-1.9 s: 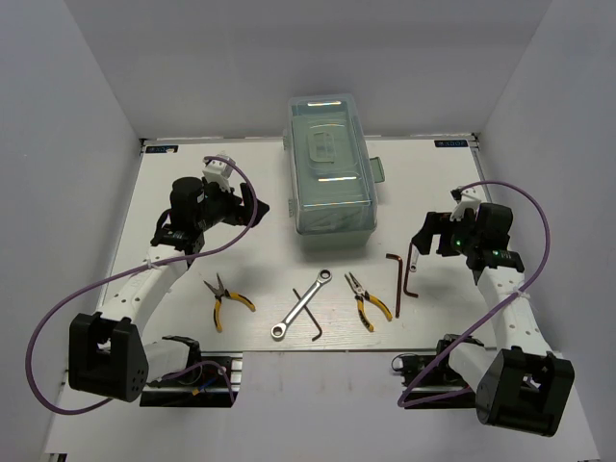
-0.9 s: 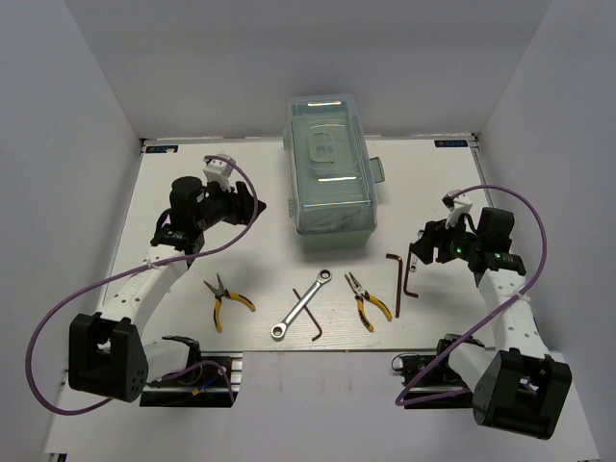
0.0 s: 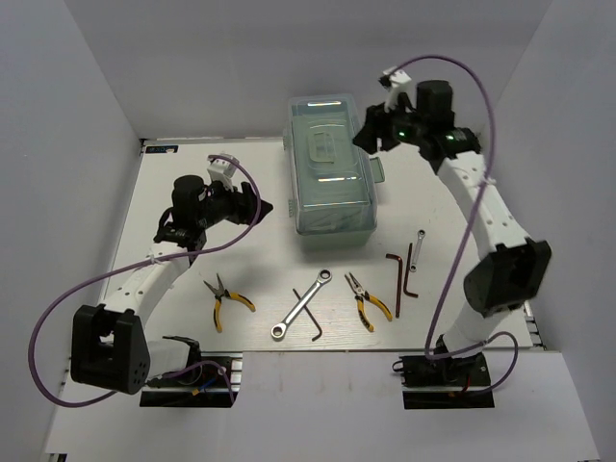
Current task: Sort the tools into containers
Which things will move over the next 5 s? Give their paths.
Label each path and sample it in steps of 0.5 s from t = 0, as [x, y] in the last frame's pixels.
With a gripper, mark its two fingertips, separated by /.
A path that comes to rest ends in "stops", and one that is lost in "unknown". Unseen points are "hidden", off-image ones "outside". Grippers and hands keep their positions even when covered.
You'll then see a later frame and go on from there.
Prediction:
robot's left gripper: [253, 199]/[272, 206] [259, 198]/[277, 208] [266, 202]/[282, 211] [271, 201]/[285, 211] [272, 202]/[286, 211] [270, 200]/[285, 209] [272, 196]/[287, 204] [284, 190]/[298, 196] [284, 191]/[300, 196] [270, 172]/[290, 176] [285, 152]/[302, 155]
robot's right gripper: [353, 141]/[367, 134] [295, 145]/[313, 140] [301, 146]/[320, 144] [300, 145]/[318, 147] [305, 141]/[319, 147] [308, 141]/[319, 147] [305, 143]/[318, 147] stops

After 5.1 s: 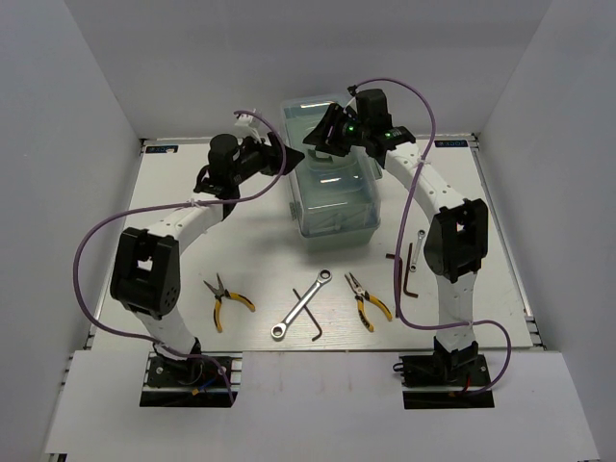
green toolbox with clear lid: [330, 171] [330, 171] [330, 171] [330, 171] [330, 171] [330, 171] [329, 172] [324, 172] [318, 166] [308, 165] [293, 166]
robot's left gripper: [287, 153]/[303, 155] [295, 149]/[309, 150] [306, 145]/[318, 146] [311, 144]/[323, 145] [314, 145]/[325, 145] [317, 142]/[326, 141] [316, 140]/[323, 139] [318, 137]/[322, 136] [303, 124]/[307, 123] [279, 125]/[280, 123] [265, 128]/[266, 126]
robot's right gripper: [303, 141]/[314, 147] [305, 139]/[315, 145] [306, 138]/[315, 145] [308, 135]/[316, 143] [318, 131]/[332, 140] [366, 142]/[385, 150] [385, 174]/[404, 182] [391, 192]/[409, 201] [389, 192]/[405, 202] [377, 186]/[387, 196] [357, 182]/[365, 188]

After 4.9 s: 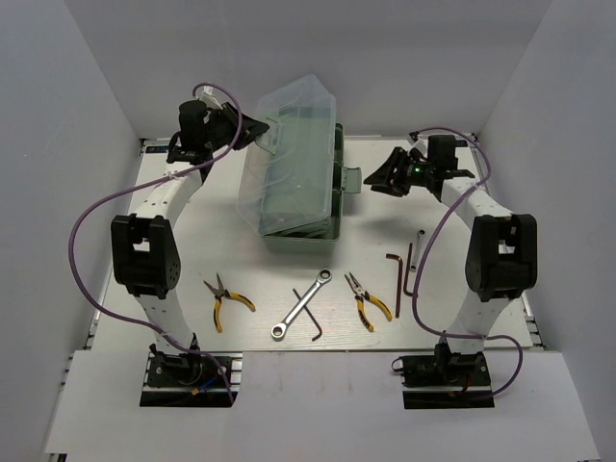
green toolbox with clear lid: [294, 166] [293, 166] [292, 166] [295, 166] [308, 167] [310, 171] [307, 174] [312, 174] [321, 166] [324, 157] [322, 160]
robot's left gripper: [266, 128]/[267, 126] [264, 129]/[266, 127] [259, 135]/[260, 133] [251, 143]/[252, 141] [243, 149]/[243, 148] [239, 159]/[240, 157] [236, 177]/[237, 175] [221, 183]/[228, 168] [209, 173]/[219, 158] [204, 189]/[217, 175] [208, 205]/[223, 192]
robot's right gripper: [364, 181]/[370, 187] [331, 199]/[342, 203] [338, 211]/[338, 211] [349, 208]/[349, 208] [368, 206]/[369, 206] [382, 206]/[382, 206] [388, 207]/[389, 207] [396, 207]/[396, 207] [404, 205]/[405, 205] [399, 186]/[399, 186] [391, 190]/[399, 190]

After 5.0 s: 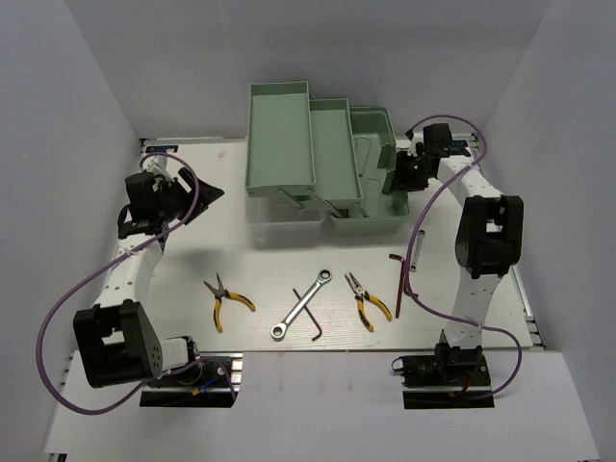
medium brown hex key: [408, 273] [408, 273] [408, 273] [408, 273] [408, 273] [406, 269] [405, 267] [411, 265] [412, 237] [393, 190] [379, 183]
robot's left gripper: [208, 205]/[223, 192] [207, 207]/[225, 199] [238, 228]/[239, 228] [269, 254]/[279, 258] [283, 269]/[297, 279] [295, 273]/[310, 286] [330, 281]/[345, 295] [368, 281]/[383, 295] [381, 288]/[395, 300] [385, 285]/[399, 296] [385, 289]/[398, 298]
robot's right gripper: [391, 190]/[399, 190] [389, 176]/[407, 179] [414, 246]/[415, 246] [410, 274]/[418, 273] [408, 274]/[414, 274] [404, 272]/[410, 272] [407, 270]/[407, 270] [410, 269]/[410, 269] [420, 239]/[420, 239] [393, 180]/[393, 180] [395, 177]/[409, 178]

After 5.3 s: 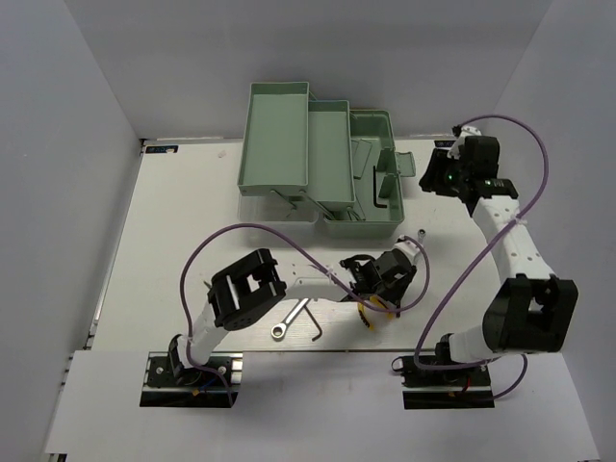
large brown hex key: [398, 282] [400, 282] [398, 282] [392, 278] [384, 270] [380, 261] [380, 259] [378, 261] [377, 262] [383, 254] [406, 217]
robot's left gripper: [392, 285]/[403, 293] [397, 283]/[407, 289] [392, 290]/[398, 294] [386, 292]/[388, 293] [388, 270]/[390, 272] [379, 244]/[382, 245] [391, 238]/[391, 238] [374, 256]/[387, 265] [375, 271]/[376, 271] [383, 266]/[384, 267] [402, 223]/[403, 223]
robot's right gripper: [420, 182]/[435, 184] [435, 206]/[451, 211] [443, 210]/[458, 217] [442, 215]/[462, 225] [456, 233]/[456, 233] [450, 235]/[450, 235] stops

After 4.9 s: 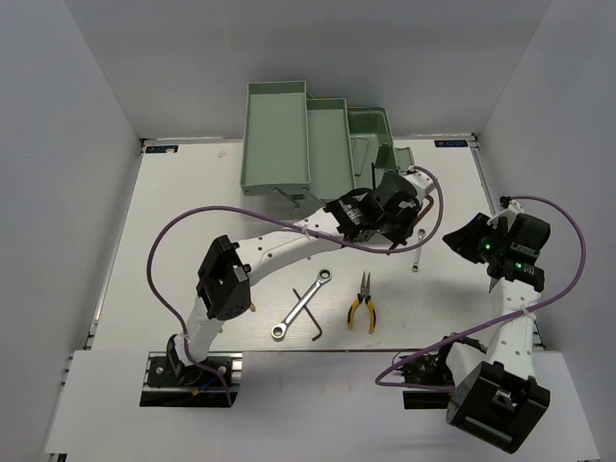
large brown hex key: [413, 222] [374, 194] [362, 193] stops
large silver ring wrench: [301, 304] [301, 304] [301, 304] [301, 304] [301, 304] [301, 304] [301, 304] [299, 305] [306, 309] [302, 305] [276, 288]
small brown hex key: [310, 316] [310, 316] [310, 316] [310, 316] [310, 316] [310, 316] [310, 316] [311, 315] [320, 317] [326, 314] [319, 302]
robot's left gripper: [409, 230]/[409, 231] [376, 175]/[377, 175] [371, 178]/[389, 181] [373, 176]/[386, 180] [262, 239]/[283, 246] [236, 274]/[256, 278] [228, 279]/[249, 283] [223, 279]/[243, 282] stops
robot's right gripper: [446, 236]/[450, 239] [443, 239]/[447, 241] [429, 242]/[439, 246] [401, 252]/[406, 250] [342, 294]/[343, 292] [315, 312]/[319, 304] [305, 317]/[310, 309] [306, 311]/[306, 311] [308, 311]/[308, 311] [330, 315]/[330, 315] [315, 300]/[315, 300]

